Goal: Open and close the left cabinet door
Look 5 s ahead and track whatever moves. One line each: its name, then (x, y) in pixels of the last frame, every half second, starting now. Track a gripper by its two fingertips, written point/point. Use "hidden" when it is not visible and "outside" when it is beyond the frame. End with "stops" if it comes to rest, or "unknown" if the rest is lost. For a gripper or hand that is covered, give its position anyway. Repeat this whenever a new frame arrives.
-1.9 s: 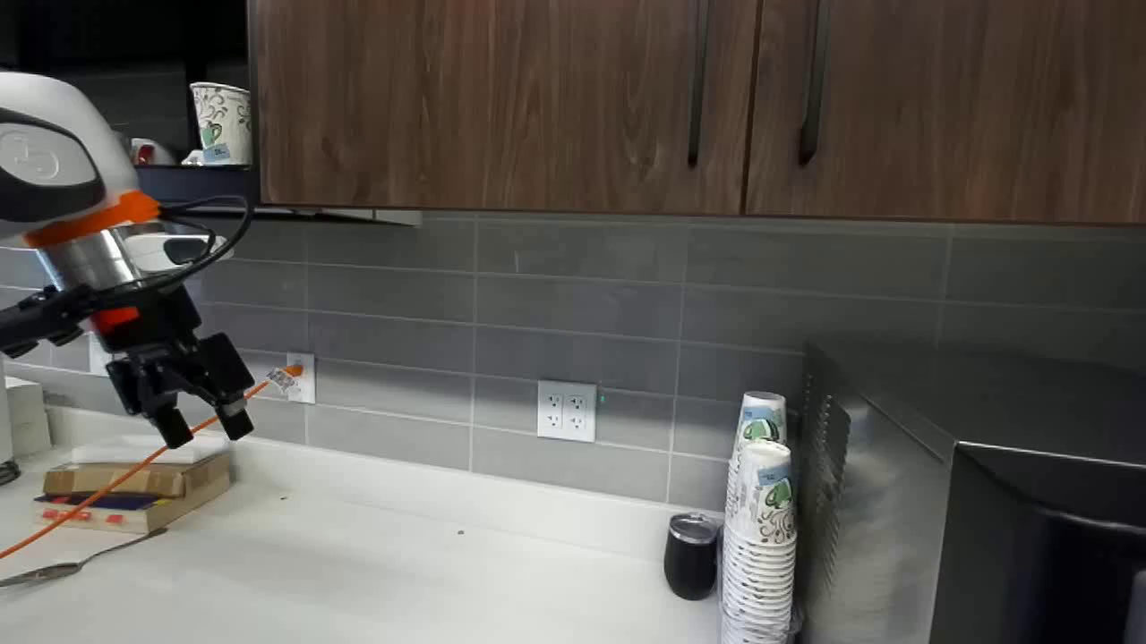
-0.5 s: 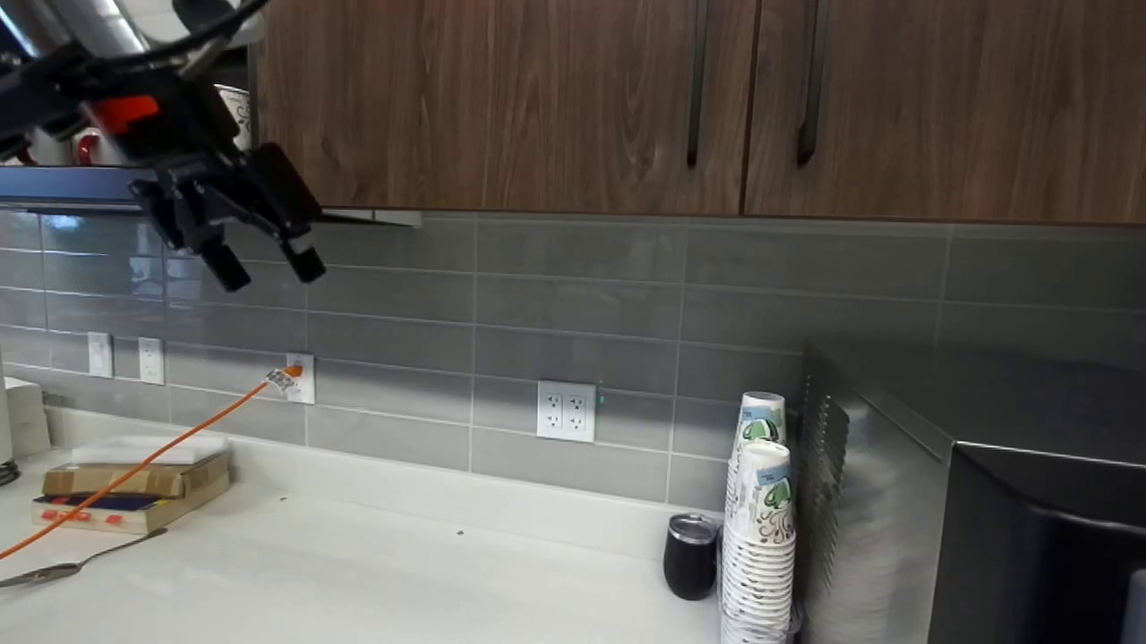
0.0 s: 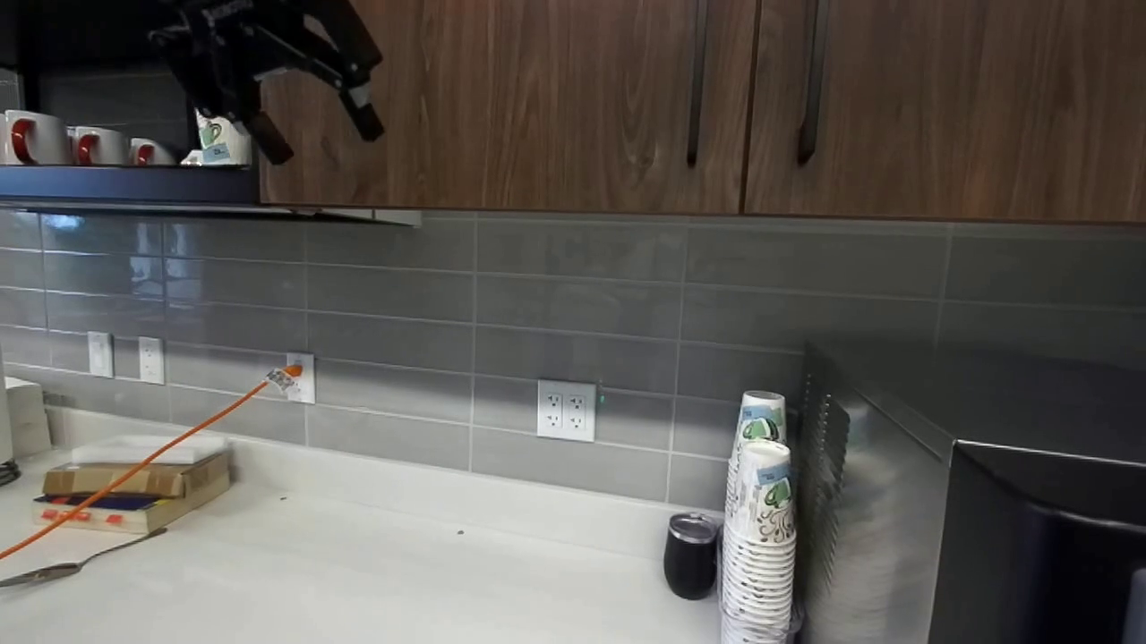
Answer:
black robot gripper: (281, 159)/(372, 136) (356, 52)/(460, 18) outside outside (625, 25)/(736, 4) (627, 47)/(728, 34) (652, 70)/(721, 62) (674, 75)/(707, 72) (684, 72)/(699, 72) (677, 49)/(693, 49) (660, 19)/(678, 19)

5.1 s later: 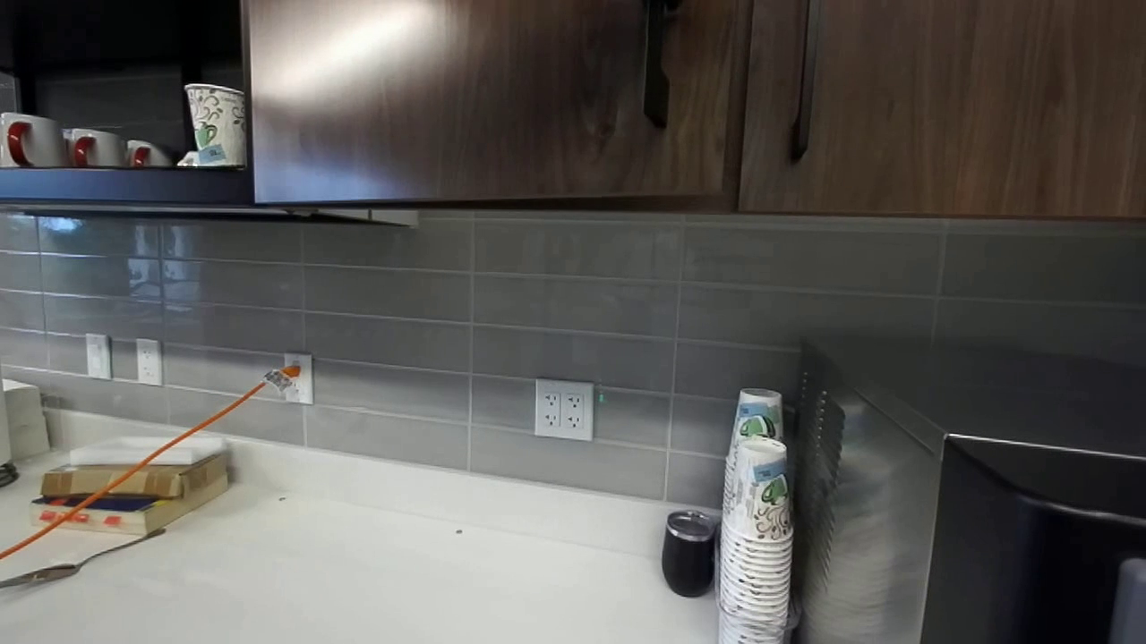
brown wooden cabinet door: (491, 98) (475, 95) (454, 90) (418, 84) (382, 77) (348, 72) (321, 70) (314, 70) (313, 70) (349, 75) (384, 79)

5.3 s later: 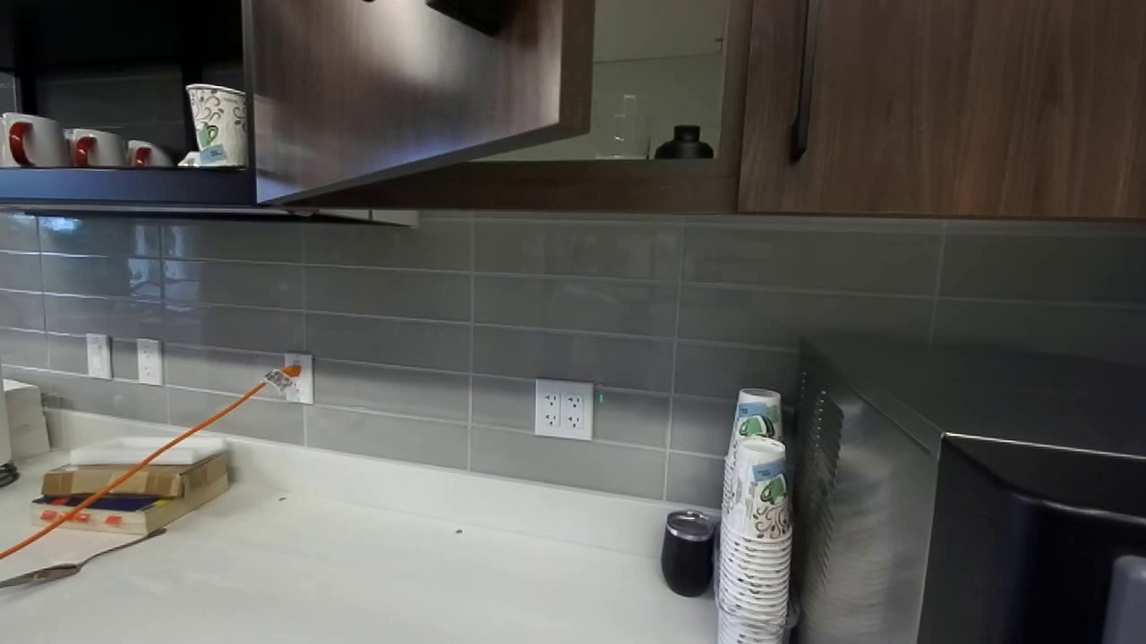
brown wooden cabinet door: (408, 82) (447, 89) (468, 94) (481, 98) (489, 100) stops
black robot gripper: (430, 5)/(503, 0) (514, 49)/(592, 28) (555, 71)/(636, 51) (585, 89)/(665, 68) (609, 106)/(689, 85) (625, 122)/(700, 102) (614, 90)/(696, 74) (590, 33)/(686, 24) outside outside (410, 45)/(503, 39)

